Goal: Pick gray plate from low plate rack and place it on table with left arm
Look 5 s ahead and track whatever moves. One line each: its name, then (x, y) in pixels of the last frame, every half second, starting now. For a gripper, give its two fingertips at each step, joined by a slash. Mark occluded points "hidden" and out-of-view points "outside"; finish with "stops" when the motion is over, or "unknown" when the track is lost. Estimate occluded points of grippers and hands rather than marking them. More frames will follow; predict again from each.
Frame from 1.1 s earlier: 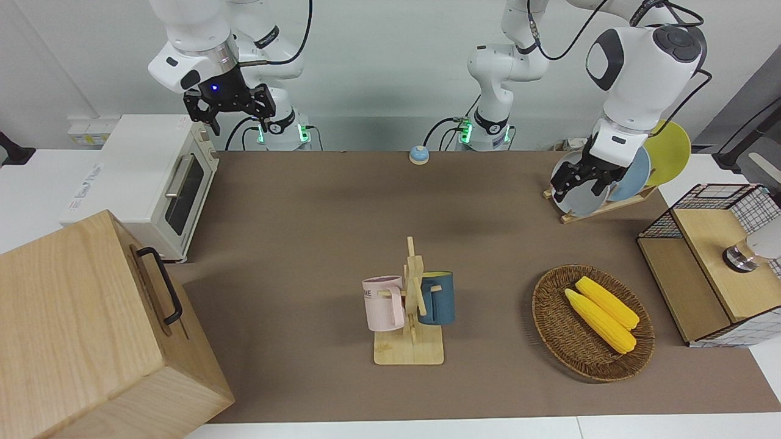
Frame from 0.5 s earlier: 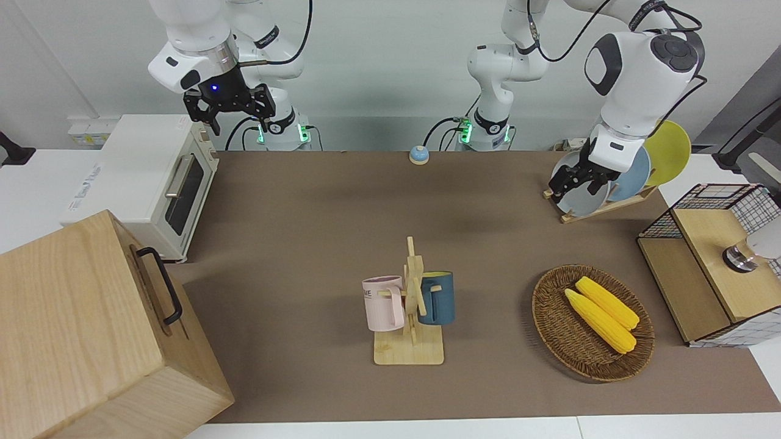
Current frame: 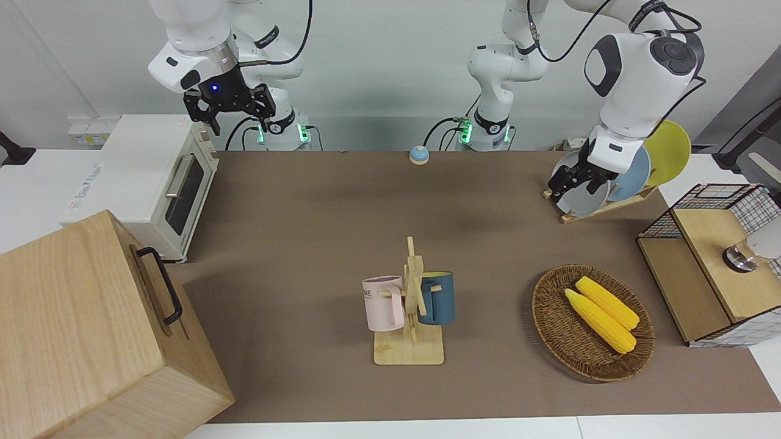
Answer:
gray plate: (580, 184) (580, 184) (580, 184) (580, 184) (580, 184) (580, 183) (581, 179) (583, 175) (560, 177) (514, 188) (492, 202)
robot's left gripper: (556, 200)/(589, 191) (563, 200)/(597, 190) (578, 194)/(616, 183) (584, 180)/(621, 168) (588, 170)/(623, 160) (598, 169)/(606, 166) (600, 168)/(604, 167) (608, 159)/(612, 157) (583, 158)/(587, 157) (538, 174)/(542, 174) (516, 191)/(520, 191)

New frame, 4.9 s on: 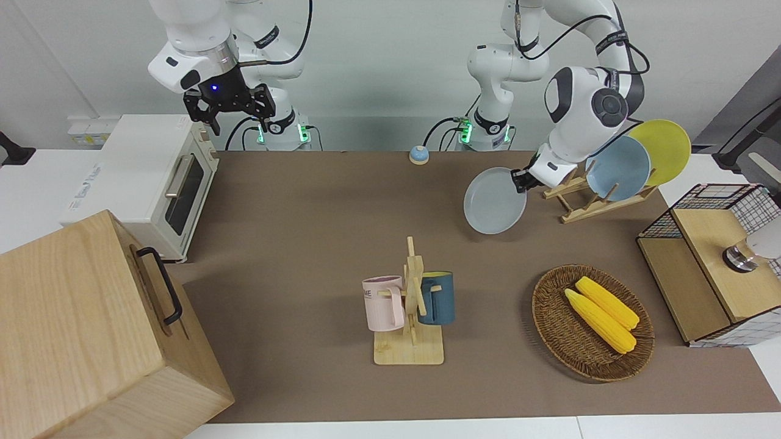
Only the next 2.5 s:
gray plate: (494, 201) (485, 205) (479, 215) stops
robot's left gripper: (519, 190)/(523, 189) (509, 195)/(513, 195) (501, 205)/(519, 203) (516, 207)/(548, 203) (540, 202)/(576, 198) (550, 199)/(588, 195)

